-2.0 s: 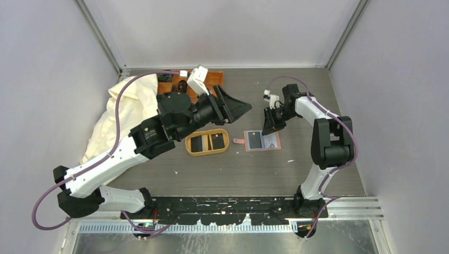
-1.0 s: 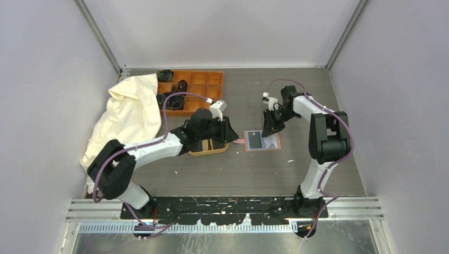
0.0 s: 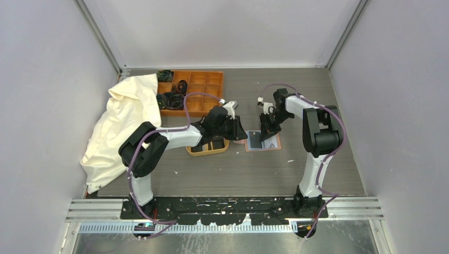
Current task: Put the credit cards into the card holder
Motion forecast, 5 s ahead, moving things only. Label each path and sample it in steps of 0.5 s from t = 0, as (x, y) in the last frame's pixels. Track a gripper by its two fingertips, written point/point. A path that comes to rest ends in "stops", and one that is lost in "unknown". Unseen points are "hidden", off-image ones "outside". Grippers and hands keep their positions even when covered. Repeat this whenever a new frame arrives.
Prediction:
pink card holder with blue pockets: (262, 140) (262, 140) (262, 140) (262, 140) (262, 140) (263, 140) (265, 140) (270, 140) stops
black credit card: (255, 140) (256, 140) (256, 140) (256, 140) (256, 140) (257, 140) (259, 140) (266, 139) (273, 139) (278, 139) (278, 139)
robot's left gripper: (244, 136)/(247, 136) (245, 140)/(249, 140) (246, 141)/(251, 141) (248, 140)/(252, 140) (249, 140)/(253, 140) (250, 140)/(255, 140) (254, 139)/(258, 138) (265, 136)/(269, 136) (280, 138)/(285, 138) (262, 125)/(269, 129) (199, 131)/(210, 135)
robot's right gripper: (261, 140)/(262, 140) (261, 140)/(262, 140) (261, 140)/(262, 140) (261, 140)/(262, 140) (261, 140)/(262, 140) (261, 140)/(262, 140) (264, 133)/(266, 133) (277, 126)/(278, 126) (293, 125)/(294, 125) (287, 115)/(296, 113) (247, 126)/(255, 115)

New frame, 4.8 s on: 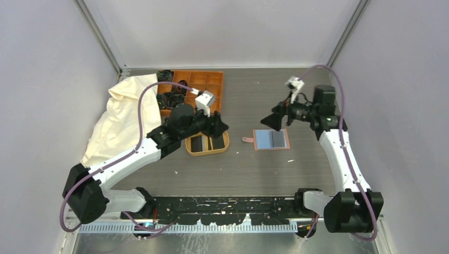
robot's left gripper: (218, 120)/(228, 126) (181, 139)/(192, 139) (181, 147)/(189, 146) (183, 148)/(190, 147) (186, 148)/(190, 147) stops
robot's right gripper: (262, 120)/(272, 110) (221, 136)/(228, 129) (204, 141)/(210, 140) (204, 139)/(209, 139) (202, 139)/(204, 139) (199, 138)/(202, 138) (197, 143)/(201, 144) (197, 143)/(201, 144) (200, 140)/(204, 141) (204, 137)/(206, 138) (211, 135)/(211, 135)

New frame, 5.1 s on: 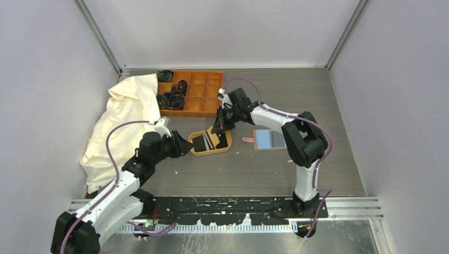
gold credit card with black stripe: (213, 138) (222, 131) (233, 134) (239, 135) (240, 136) (240, 143) (251, 142) (259, 142) (263, 138) stops
robot's left gripper: (187, 145)/(193, 144) (191, 143)/(197, 144) (216, 144)/(219, 151) (232, 132)/(234, 139) (236, 135)/(236, 135) (238, 143)/(238, 143) (250, 141)/(250, 141) (258, 142)/(258, 142) (262, 137)/(262, 137) stops
robot's right gripper: (213, 132)/(213, 132) (226, 123)/(226, 123) (238, 128)/(238, 128) (238, 130)/(239, 129) (241, 134)/(245, 123) (267, 115)/(283, 111) (280, 127)/(294, 126) (281, 135)/(290, 135) (282, 138)/(289, 138) stops

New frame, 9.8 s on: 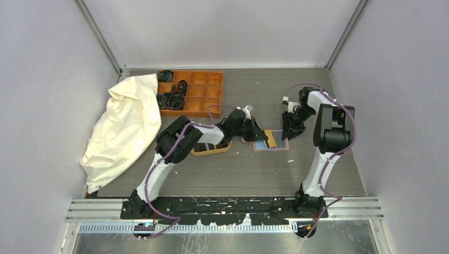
robot's right gripper: (283, 139)/(287, 140) (282, 139)/(287, 140) (282, 139)/(287, 140) (281, 140)/(286, 140) (279, 138)/(288, 137) (270, 148)/(274, 140) (262, 147)/(262, 146) (264, 142)/(264, 141) (265, 142)/(265, 141) (273, 143)/(274, 141) (268, 144)/(268, 143)

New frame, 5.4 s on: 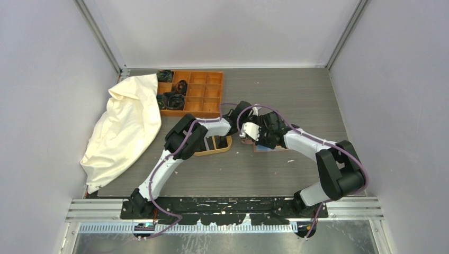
robot's left gripper: (272, 141)/(274, 139) (272, 140)/(274, 138) (272, 139)/(274, 138) (265, 132)/(270, 131) (227, 122)/(237, 127) (186, 134)/(203, 140) (181, 142)/(198, 145) (181, 147)/(196, 148) (185, 146)/(194, 146) (190, 146)/(193, 146) (190, 144)/(192, 144)
robot's right gripper: (265, 142)/(265, 141) (272, 142)/(272, 140) (274, 140)/(275, 138) (272, 136)/(273, 134) (274, 131)/(288, 117) (258, 124)/(268, 115) (235, 127)/(245, 118) (216, 132)/(227, 125) (203, 137)/(211, 136) (201, 142)/(208, 141) (199, 143)/(206, 143)

